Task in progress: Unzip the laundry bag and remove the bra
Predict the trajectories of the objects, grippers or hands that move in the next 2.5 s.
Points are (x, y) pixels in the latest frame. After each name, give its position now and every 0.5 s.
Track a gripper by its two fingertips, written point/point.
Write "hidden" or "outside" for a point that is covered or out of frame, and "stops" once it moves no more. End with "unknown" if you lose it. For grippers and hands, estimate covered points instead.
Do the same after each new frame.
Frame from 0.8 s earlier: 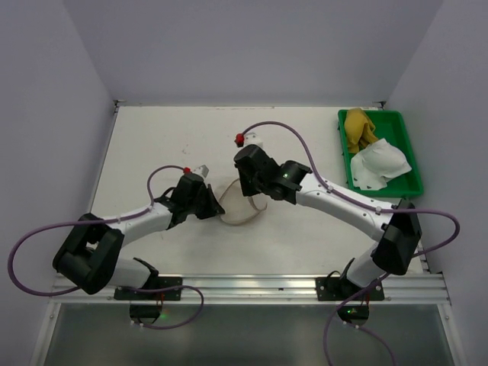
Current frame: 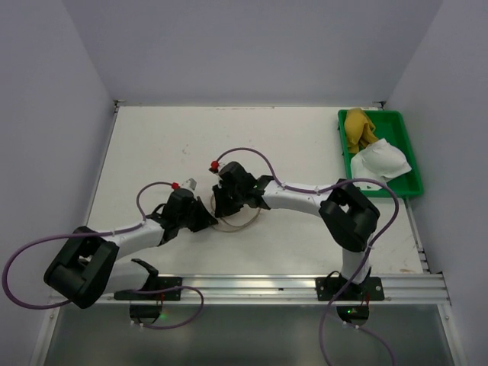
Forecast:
round white mesh laundry bag: (235, 208) (240, 207) (246, 201) stops
robot's left gripper: (217, 221)/(217, 221) (207, 218)/(215, 214) (195, 204)/(206, 199) (163, 180)/(186, 170) (109, 161)/(140, 150) (81, 176)/(115, 164)
robot's right gripper: (216, 215)/(216, 215) (222, 218)/(223, 218) (215, 203)/(233, 198) (295, 147)/(321, 153) (363, 159)/(392, 169) (383, 189)/(416, 192)

